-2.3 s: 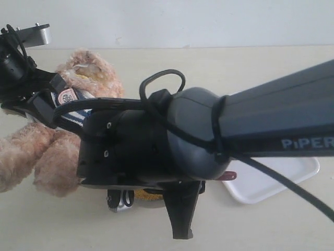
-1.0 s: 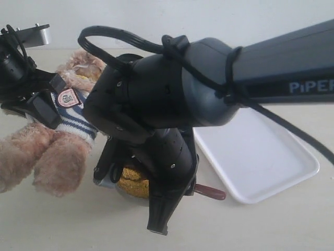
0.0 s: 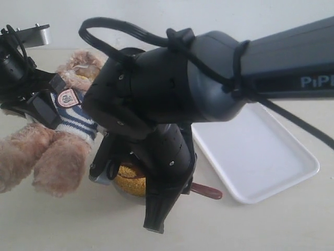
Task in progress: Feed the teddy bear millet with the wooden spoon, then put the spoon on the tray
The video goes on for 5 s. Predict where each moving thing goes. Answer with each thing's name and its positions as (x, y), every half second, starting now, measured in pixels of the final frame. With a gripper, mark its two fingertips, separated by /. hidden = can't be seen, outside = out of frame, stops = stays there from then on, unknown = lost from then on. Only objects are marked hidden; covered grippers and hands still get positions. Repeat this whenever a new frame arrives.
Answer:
teddy bear in striped sweater: (62, 125) (62, 125) (62, 125) (62, 125) (61, 126) (60, 127) (59, 128) (60, 133) (61, 137) (61, 140) (61, 140)
dark wooden spoon: (167, 178) (161, 163) (161, 162) (161, 162) (161, 161) (162, 161) (160, 158) (154, 142) (147, 126) (136, 110) (122, 100)
robot's left gripper: (56, 126)/(59, 126) (56, 126)/(59, 126) (56, 126)/(59, 126) (56, 126)/(59, 126) (56, 126)/(59, 126) (53, 126)/(57, 126) (51, 127)/(54, 127) (48, 142)/(52, 142) (53, 141)/(57, 142) stops
robot's right gripper: (185, 191)/(186, 184) (174, 180)/(177, 173) (176, 178)/(179, 173) (173, 180)/(176, 174) (174, 178)/(177, 173) (172, 179)/(176, 175) (172, 180)/(175, 175) (162, 166)/(165, 161) (153, 150)/(157, 146) (146, 133)/(150, 129) (131, 120)/(135, 116)

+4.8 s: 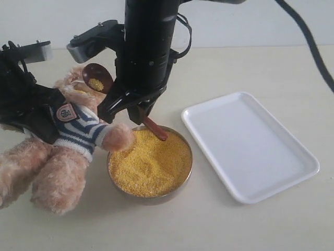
dark wooden spoon: (125, 101) (118, 98) (113, 95) (112, 93) (111, 94) (108, 94) (107, 92) (106, 90) (109, 87) stops
robot's right gripper: (135, 122)/(139, 118) (127, 116)/(131, 112) (124, 117)/(128, 113) (120, 113)/(124, 109) (121, 114)/(124, 110) (121, 113)/(124, 108) (122, 109)/(126, 104) (122, 106)/(125, 101) (123, 105)/(126, 100) (128, 98)/(130, 93) (126, 100)/(129, 95)

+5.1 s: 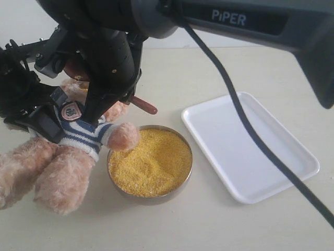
teddy bear in striped sweater: (65, 139) (65, 139) (65, 139) (64, 139) (62, 137) (58, 130) (48, 121) (41, 117) (40, 118) (39, 119) (40, 128)
dark wooden spoon: (110, 86) (111, 83) (114, 77) (118, 72) (139, 66) (174, 67) (179, 73) (212, 105) (226, 118) (239, 132) (239, 136)
robot's left gripper: (59, 141)/(63, 141) (59, 141)/(63, 141) (59, 141)/(63, 141) (59, 140)/(63, 141) (58, 138)/(62, 138) (51, 132)/(54, 132) (37, 127)/(41, 127) (23, 124)/(27, 123) (23, 124)/(27, 123) (18, 123)/(21, 123) (25, 135)/(29, 134)
robot's right gripper: (126, 101)/(129, 95) (127, 101)/(130, 96) (131, 90)/(135, 86) (126, 93)/(130, 90) (145, 84)/(150, 81) (179, 86)/(184, 83) (184, 92)/(189, 89) (213, 119)/(218, 117) (241, 144)/(246, 142) (245, 149)/(250, 147) (241, 149)/(246, 147)

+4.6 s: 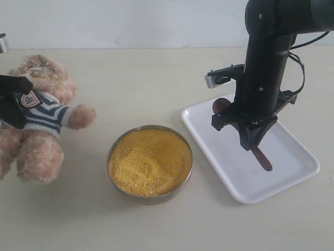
teddy bear in striped sweater: (39, 119) (41, 130) (40, 132) (40, 134) (40, 135) (40, 135) (41, 137) (42, 135) (41, 134) (40, 133) (34, 133)
dark wooden spoon: (242, 134) (239, 136) (237, 141) (235, 140) (234, 141) (234, 144) stops
robot's left gripper: (19, 125)/(23, 124) (26, 137)/(30, 136) (26, 140)/(29, 140) (27, 144)/(30, 143) (28, 146)/(31, 146) (28, 147)/(31, 146) (22, 149)/(41, 145) (22, 144)/(42, 140) (15, 135)/(45, 128) (2, 121)/(35, 115) outside/(14, 79)
robot's right gripper: (246, 148)/(250, 147) (241, 150)/(246, 148) (240, 154)/(244, 152) (238, 154)/(243, 152) (237, 158)/(241, 156) (236, 158)/(243, 155) (233, 159)/(245, 155) (232, 149)/(244, 145) (231, 138)/(243, 133) (230, 134)/(242, 130) (226, 103)/(239, 98)

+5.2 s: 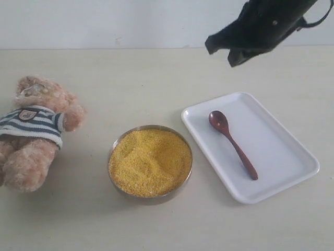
robot's right gripper: (231, 63)/(234, 62) outside (301, 19)/(301, 19) (310, 54)/(310, 54) (310, 56)/(310, 56) (309, 57)/(310, 57) (310, 57)/(310, 57) (310, 57)/(310, 57) (320, 69)/(320, 69) outside outside

